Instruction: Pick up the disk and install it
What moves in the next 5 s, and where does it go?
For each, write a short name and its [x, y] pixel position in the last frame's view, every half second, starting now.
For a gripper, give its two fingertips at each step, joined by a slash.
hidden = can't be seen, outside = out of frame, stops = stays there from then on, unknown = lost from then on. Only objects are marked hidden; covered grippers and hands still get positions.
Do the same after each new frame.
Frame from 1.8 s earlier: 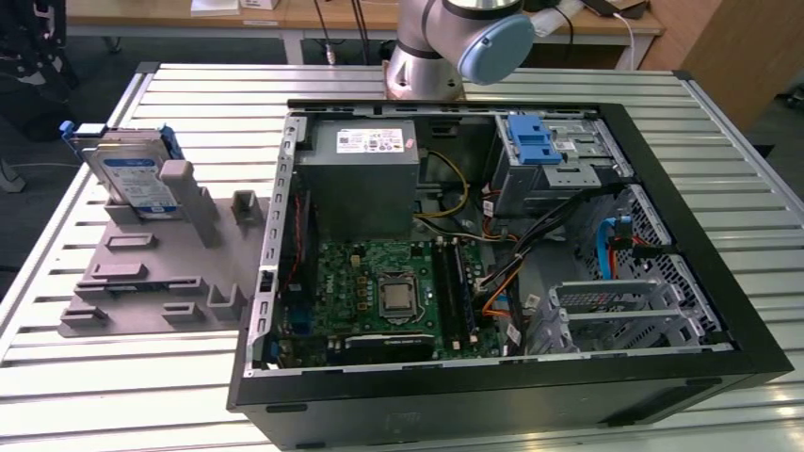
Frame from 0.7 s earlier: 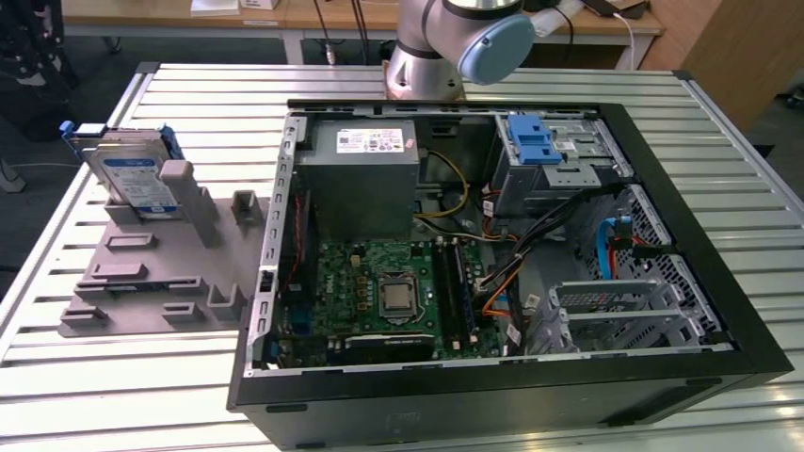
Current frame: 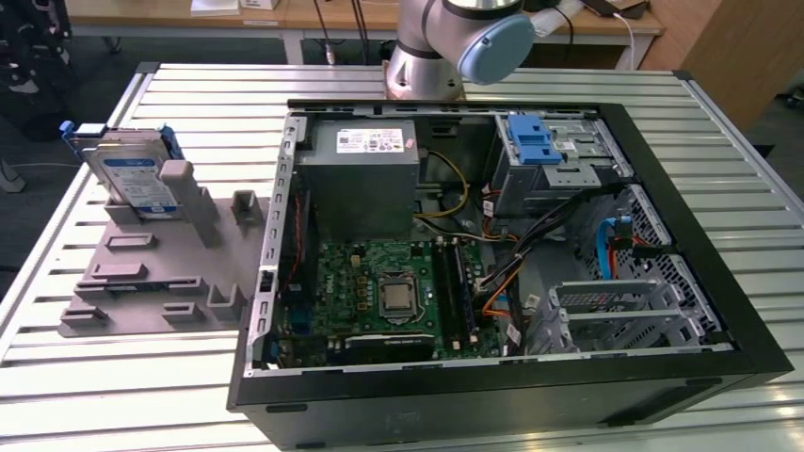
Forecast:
black two-finger gripper: [38, 104]/[64, 79] [44, 111]/[70, 85] [49, 117]/[76, 91] [53, 121]/[80, 94] [57, 126]/[83, 98] [61, 130]/[87, 101] [63, 132]/[89, 103] [67, 136]/[92, 107] [69, 139]/[94, 110] [71, 141]/[96, 112] [74, 143]/[99, 114]

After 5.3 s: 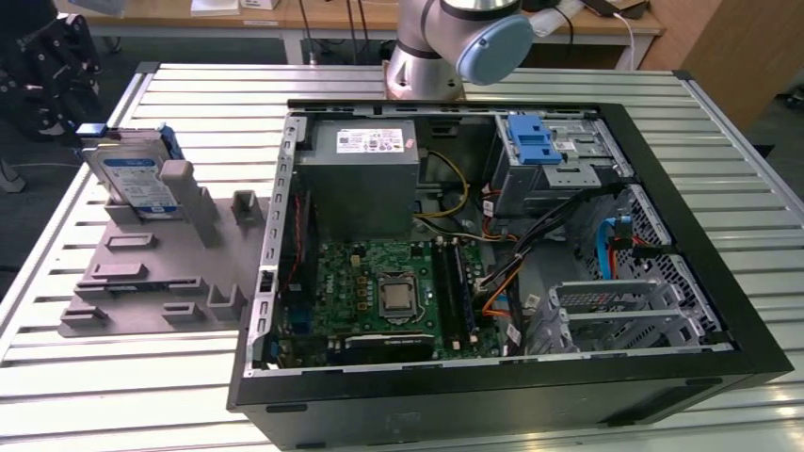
black two-finger gripper: [75, 144]/[100, 116] [77, 146]/[103, 118] [78, 147]/[103, 118] [79, 148]/[104, 119] [81, 150]/[106, 121] [83, 153]/[108, 124] [85, 155]/[110, 126] [86, 157]/[111, 128] [88, 159]/[113, 129] stops

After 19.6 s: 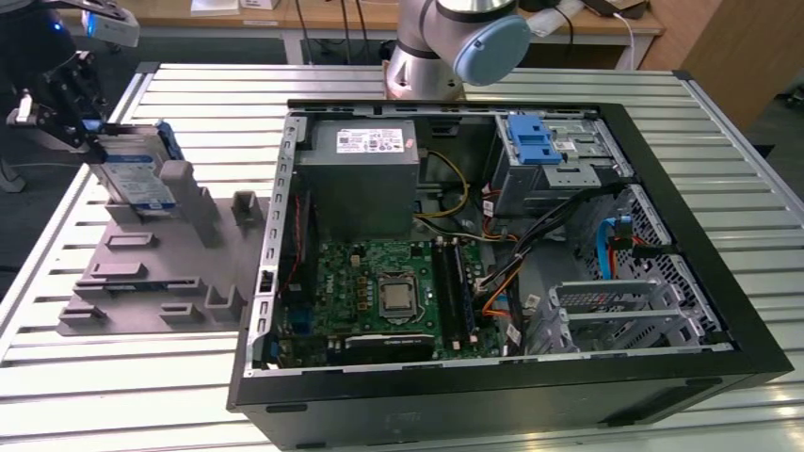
hard disk in blue caddy: [131, 168] [130, 166] [128, 164] [127, 161] [126, 159] [125, 158] stops
black two-finger gripper: [99, 162]/[107, 148] [98, 160]/[105, 146] [96, 157]/[104, 144] [95, 155]/[102, 141] [94, 153]/[101, 139] [92, 151]/[100, 137] [92, 150]/[99, 136] stops

